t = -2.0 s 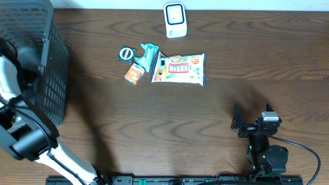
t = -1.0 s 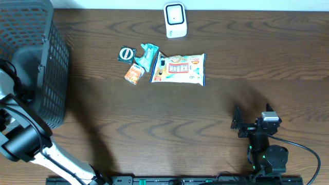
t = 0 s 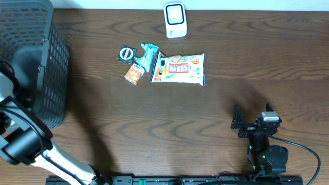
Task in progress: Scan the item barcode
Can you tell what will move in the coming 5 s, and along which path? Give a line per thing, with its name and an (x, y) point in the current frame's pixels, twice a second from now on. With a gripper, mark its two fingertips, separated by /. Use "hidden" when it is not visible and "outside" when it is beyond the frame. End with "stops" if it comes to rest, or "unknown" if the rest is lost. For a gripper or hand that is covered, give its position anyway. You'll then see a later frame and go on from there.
small teal tissue pack: hidden (4, 14) (64, 13) (109, 33) (116, 64) (118, 71) stops
robot's left gripper: (22, 113)/(23, 112) outside (69, 6)/(70, 6) (114, 38)/(115, 38) (116, 63)/(117, 63) (113, 65)/(122, 65) (99, 33)/(121, 35) (73, 30)/(103, 27) (65, 42)/(95, 35) stops
robot's right gripper: (237, 105)/(264, 104) (237, 105)/(264, 104) (237, 105)/(264, 104) (237, 105)/(264, 104) (237, 105)/(264, 104) (237, 105)/(264, 104) (237, 105)/(264, 104) (237, 105)/(264, 104) (237, 105)/(264, 104) (236, 102)/(264, 98) (251, 111)/(290, 98)

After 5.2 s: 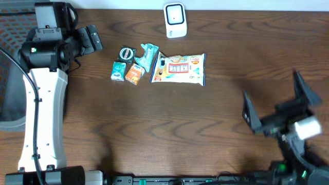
yellow snack bag with blue edges: (179, 69) (179, 69) (179, 69) (179, 69) (179, 69) (179, 69) (185, 70) (201, 73) (211, 78) (211, 86) (211, 95)
robot's right gripper: (244, 88)/(288, 67) (177, 52)/(194, 31) (165, 66)/(174, 59) (182, 64)/(190, 66) (201, 79)/(207, 82) (197, 61)/(197, 61) (180, 73)/(180, 73) (199, 80)/(199, 80) (204, 56)/(209, 57) (189, 76)/(198, 76) (200, 92)/(213, 91)

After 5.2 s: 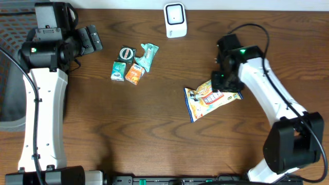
yellow snack bag with blue edges: (211, 98) (211, 98) (211, 97) (209, 96) (205, 93) (201, 89) (199, 88) (200, 84) (201, 77) (202, 77) (200, 73)
robot's right gripper: (214, 90)/(226, 91) (217, 94)/(229, 97) (206, 65)/(218, 69) (215, 88)/(232, 94) (205, 88)/(218, 95) (203, 61)/(213, 67) (204, 88)/(207, 89) (196, 90)/(199, 90) (216, 71)/(218, 71) (205, 70)/(205, 70) (196, 79)/(196, 79)

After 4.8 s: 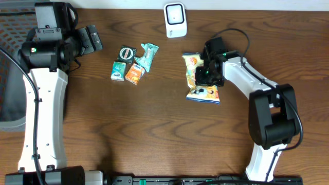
yellow snack bag with blue edges: (202, 78) (202, 70) (209, 66) (216, 61) (219, 61) (222, 57) (203, 55) (210, 62) (218, 69) (223, 73) (223, 73)
robot's right gripper: (199, 83)/(199, 83) (200, 68)/(200, 68) (207, 58)/(220, 59) (196, 63)/(219, 59) (209, 64)/(223, 60) (216, 61)/(216, 61) (204, 55)/(204, 55) (228, 72)/(234, 78) (236, 69)/(236, 69) (226, 74)/(226, 74) (224, 64)/(244, 67)

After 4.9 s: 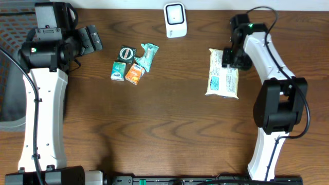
yellow snack bag with blue edges: (223, 73) (223, 73) (221, 73) (213, 69) (212, 69) (211, 70) (211, 70) (209, 68) (202, 45) (191, 43) (186, 46)
robot's right gripper: (226, 67)/(239, 69) (228, 73)/(249, 80) (219, 73)/(229, 78) (219, 72)/(219, 72) (220, 49)/(226, 49) (215, 66)/(233, 72) (207, 69)/(216, 72) (205, 71)/(205, 71) (200, 45)/(200, 45) (193, 46)/(193, 46) (188, 49)/(188, 49)

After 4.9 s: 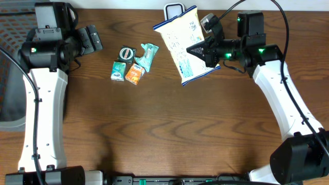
yellow snack bag with blue edges: (186, 46) (187, 46) (194, 46) (222, 47) (226, 56) (225, 68) (224, 73) (226, 75) stops
robot's right gripper: (188, 49)/(188, 49) (188, 50)/(188, 50) (191, 49)/(191, 49) (224, 47)/(224, 47) (240, 66)/(241, 65) (201, 64)/(220, 57) (219, 60)/(225, 59) (220, 71)/(233, 71) (224, 89)/(230, 89) (223, 69)/(241, 70) (231, 65)/(250, 69)

